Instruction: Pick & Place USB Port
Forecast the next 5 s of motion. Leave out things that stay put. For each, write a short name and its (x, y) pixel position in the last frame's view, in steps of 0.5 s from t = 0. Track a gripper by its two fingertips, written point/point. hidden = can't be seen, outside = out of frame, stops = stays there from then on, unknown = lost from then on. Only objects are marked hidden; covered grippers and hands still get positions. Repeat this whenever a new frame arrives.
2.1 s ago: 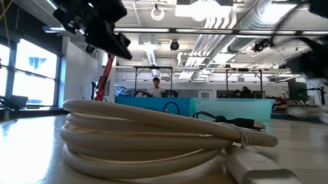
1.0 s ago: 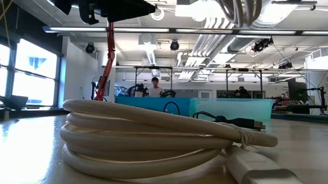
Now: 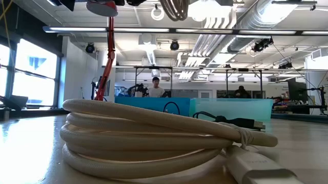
small white coiled cable: (174, 4) (168, 5) (164, 6) (162, 8) (162, 11) stops
robot's left gripper: outside outside outside outside outside (160, 0)/(160, 0) stops

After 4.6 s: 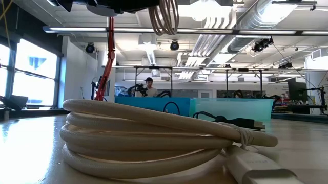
small white coiled cable: (163, 13) (162, 14) (158, 14) (155, 16) (142, 35) (135, 64) (133, 79) hidden hidden hidden hidden
robot's left gripper: (159, 2)/(159, 2) (159, 5)/(158, 4) (155, 9)/(155, 9) (151, 9)/(150, 9) (141, 40)/(141, 40) (136, 64)/(136, 64) (140, 88)/(140, 89) (144, 87)/(142, 91) (122, 92)/(116, 91) (92, 93)/(81, 86) (152, 75)/(149, 69)
robot's right gripper: outside outside outside outside outside (189, 5)/outside (194, 23)/(198, 18) (197, 28)/(200, 23) (203, 33)/(206, 28) (211, 44)/(211, 44) (227, 47)/(229, 45)

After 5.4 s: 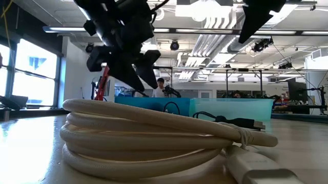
robot's left gripper: (155, 88)/(142, 90) (41, 106)/(16, 98) outside outside outside outside outside outside outside outside outside
robot's right gripper: (240, 43)/(241, 40) (238, 38)/(239, 35) (232, 49)/(233, 45) (206, 33)/(206, 34) (203, 21)/(202, 24) (211, 9)/(209, 13) outside outside outside outside outside

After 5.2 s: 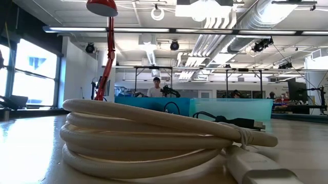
small black cable: hidden hidden hidden hidden hidden hidden hidden hidden hidden (219, 29) (222, 57)
robot's left gripper: outside outside outside outside outside outside outside (166, 38)/(158, 36) (146, 58)/(137, 55) (144, 63)/(134, 61) (141, 71)/(131, 69)
robot's right gripper: outside outside outside outside outside outside outside outside outside (214, 33)/(215, 33) (217, 69)/(218, 69)

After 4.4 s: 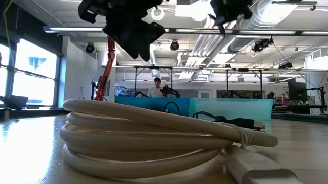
small black cable: (218, 24) (222, 51) (225, 79) hidden hidden hidden hidden hidden hidden hidden hidden
robot's left gripper: (145, 61)/(135, 59) (142, 69)/(132, 67) (138, 77)/(127, 75) (137, 77)/(127, 75) (138, 78)/(129, 77) (133, 83)/(124, 85) (122, 79)/(115, 82) (102, 74)/(94, 78) (61, 43)/(49, 46) (52, 4)/(37, 3) outside
robot's right gripper: (215, 23)/(216, 23) (216, 64)/(217, 65) (224, 84)/(225, 85) (225, 101)/(226, 101) (224, 103)/(231, 102) (227, 93)/(234, 92) (219, 65)/(224, 72) (221, 59)/(221, 62) (234, 63)/(226, 66) (215, 103)/(213, 105) (213, 119)/(214, 120)

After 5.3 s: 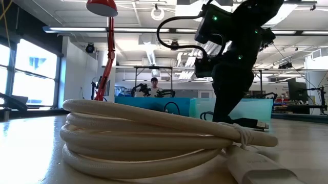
black USB cable: (234, 121) (225, 96) (212, 54) (217, 57) (224, 84) (233, 116) stops
robot's right gripper: (215, 128)/(216, 127) (212, 125)/(212, 125) (200, 55)/(201, 55) (202, 53)/(202, 53) (219, 92)/(219, 92) (210, 87)/(214, 89) (201, 56)/(199, 66) (218, 18)/(212, 38) (249, 31)/(221, 62) (239, 98)/(212, 102) (233, 128)/(203, 125)

